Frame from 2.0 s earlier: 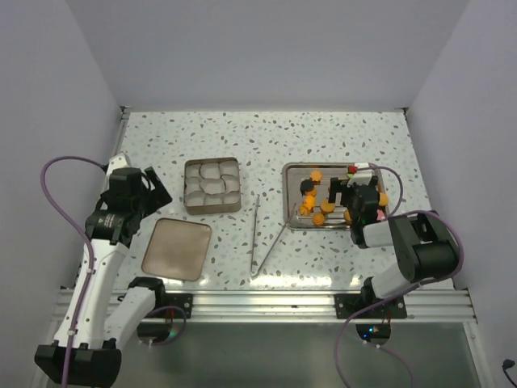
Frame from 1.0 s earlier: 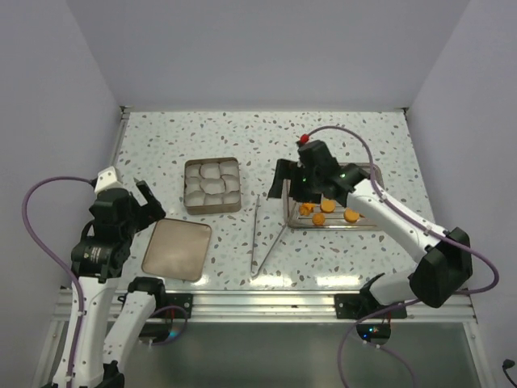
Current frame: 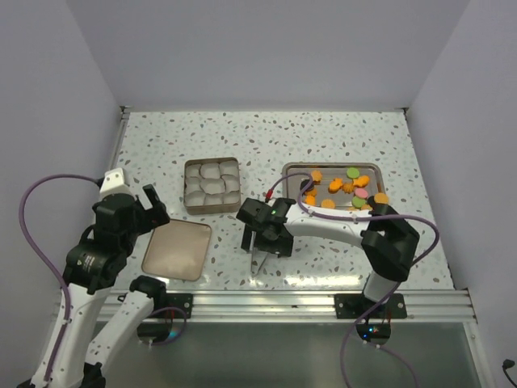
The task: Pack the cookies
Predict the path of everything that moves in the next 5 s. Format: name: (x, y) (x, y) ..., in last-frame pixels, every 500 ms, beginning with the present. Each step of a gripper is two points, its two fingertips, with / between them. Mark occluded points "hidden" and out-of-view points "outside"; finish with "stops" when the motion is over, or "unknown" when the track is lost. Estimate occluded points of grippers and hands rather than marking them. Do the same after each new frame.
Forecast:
metal tongs: (267, 235) (265, 235) (257, 235) (279, 223) (308, 210) (312, 205) (312, 205) (315, 204) (313, 203) (313, 207) (309, 198)
orange fish-shaped cookie: (309, 201) (309, 201) (309, 201) hidden hidden hidden hidden (309, 201) hidden (309, 201) (305, 191)
robot's left gripper: (131, 216)/(163, 205) (129, 217)/(161, 208) (130, 218)/(162, 210) (135, 217)/(167, 212) (139, 216)/(171, 212) stops
robot's right gripper: (250, 249)/(278, 255) (249, 247)/(274, 253) (257, 248)/(261, 249) (268, 232)/(273, 233) (304, 217)/(315, 220) (305, 219)/(317, 223) (307, 217)/(318, 221) (310, 212)/(322, 217) (308, 210)/(321, 215) (309, 214)/(317, 218) (309, 203)/(316, 207)

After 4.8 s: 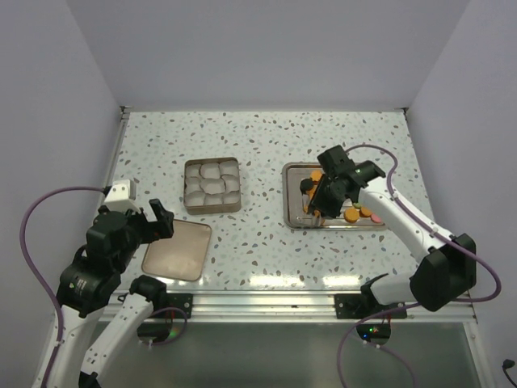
metal tongs: (312, 205) (304, 183) (251, 176) (203, 171) (199, 171) (199, 172) (202, 171) (224, 160) (279, 183) (320, 211) (326, 220)
orange fish-shaped cookie: (309, 200) (297, 171) (243, 165) (194, 160) (191, 163) (191, 162) (193, 167) stops
robot's right gripper: (310, 212)/(317, 216) (296, 188)/(303, 192) (235, 171)/(242, 174) (198, 175)/(205, 177) (194, 176)/(201, 179) (194, 176)/(204, 181) (197, 176)/(208, 181) (216, 158)/(227, 164) (279, 190)/(290, 195) (317, 228)/(330, 232) (319, 237)/(332, 241)

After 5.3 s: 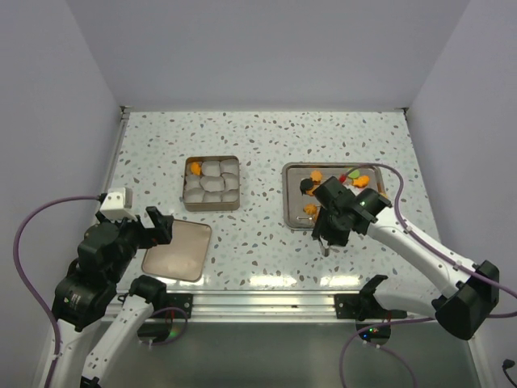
metal tongs: (322, 222) (323, 239) (313, 223) (303, 208) (304, 202) (302, 198) (280, 176) (268, 147) (260, 129) (254, 129) (251, 133)
robot's left gripper: (140, 218)/(171, 216) (140, 218)/(171, 216) (140, 218)/(171, 216) (139, 218)/(171, 216) (139, 218)/(171, 216) (141, 217)/(172, 216) (186, 185)/(211, 184) (221, 153)/(231, 142) (246, 135)/(253, 122) (257, 126)/(265, 112) (259, 120)/(271, 106)
robot's right gripper: (315, 238)/(328, 242) (314, 249)/(324, 254) (309, 251)/(315, 256) (296, 217)/(300, 220) (296, 207)/(302, 212) (299, 209)/(305, 215) (280, 184)/(284, 191) (270, 143)/(270, 152) (262, 134)/(261, 143) (257, 134)/(255, 144) (252, 142)/(251, 152)

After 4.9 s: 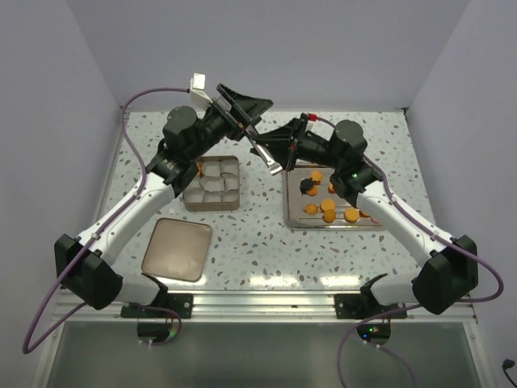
metal tongs: (250, 133) (254, 132) (253, 133) (253, 138) (258, 146) (262, 152) (279, 160) (309, 179) (311, 193) (310, 195) (308, 196)
robot's left gripper: (259, 117)/(270, 102) (265, 119)/(271, 114) (266, 120)/(269, 118) (263, 127)/(267, 125) (257, 137)/(268, 131) (247, 139)/(266, 127) (209, 152)/(231, 138) (187, 201)/(212, 193) (175, 212)/(202, 206) (170, 219)/(198, 213) (167, 223)/(195, 217)
robot's right gripper: (253, 140)/(251, 150) (250, 142)/(249, 153) (245, 139)/(245, 166) (235, 158)/(244, 172) (238, 173)/(244, 178) (243, 177)/(248, 182) (266, 179)/(272, 183) (303, 215)/(317, 219) (304, 219)/(321, 223) (301, 219)/(317, 222) (301, 217)/(313, 219)

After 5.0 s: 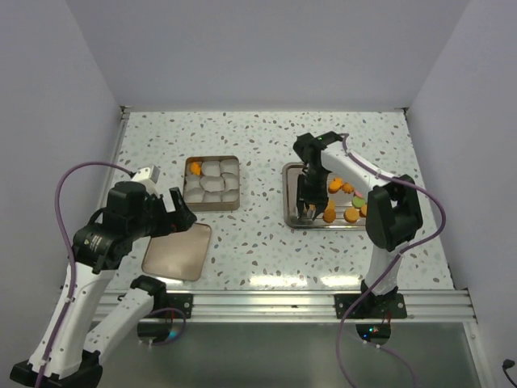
metal tongs: (308, 196) (307, 193) (290, 165) (254, 163) (231, 171) (216, 175) (222, 173) (249, 152) (276, 136) (304, 157) (319, 176)
black sandwich cookie: hidden hidden hidden (240, 150) (220, 158) (206, 162) (205, 167) stops
robot's left gripper: (166, 222)/(195, 217) (166, 223)/(195, 218) (174, 231)/(203, 229) (146, 220)/(175, 212) (126, 230)/(150, 217) (128, 230)/(152, 217) (128, 230)/(151, 217) (129, 230)/(152, 217) (130, 229)/(153, 217) (134, 228)/(158, 216) (134, 228)/(158, 216)
robot's right gripper: (302, 217)/(313, 219) (304, 219)/(313, 220) (290, 186)/(299, 188) (249, 188)/(257, 191) (222, 191)/(229, 194) (210, 197)/(217, 200) (212, 199)/(222, 201) (217, 192)/(226, 195) (269, 168)/(278, 171) (307, 186)/(317, 188) (312, 202)/(322, 204)

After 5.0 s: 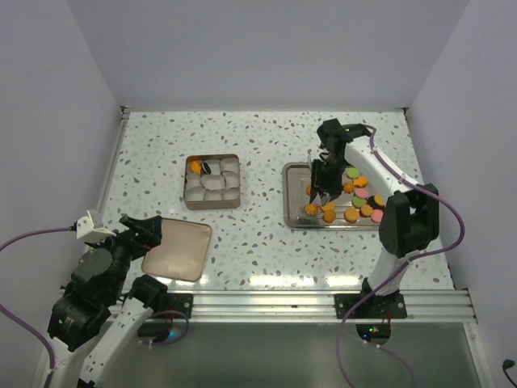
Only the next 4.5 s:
metal tongs: (319, 176) (320, 182) (321, 189) (320, 192) (318, 192) (318, 176) (278, 179) (237, 183) (225, 179) (232, 179)
orange swirl cookie: hidden hidden (317, 175) (317, 173) (317, 172) (314, 155) (270, 157) (224, 160) (217, 156) (228, 159)
robot's right gripper: (312, 202)/(322, 204) (314, 211)/(325, 214) (314, 212)/(325, 214) (314, 215)/(325, 217) (314, 216)/(322, 218) (310, 199)/(317, 201) (272, 190)/(280, 191) (234, 208)/(242, 209) (219, 203)/(227, 205) (223, 200)/(230, 203)

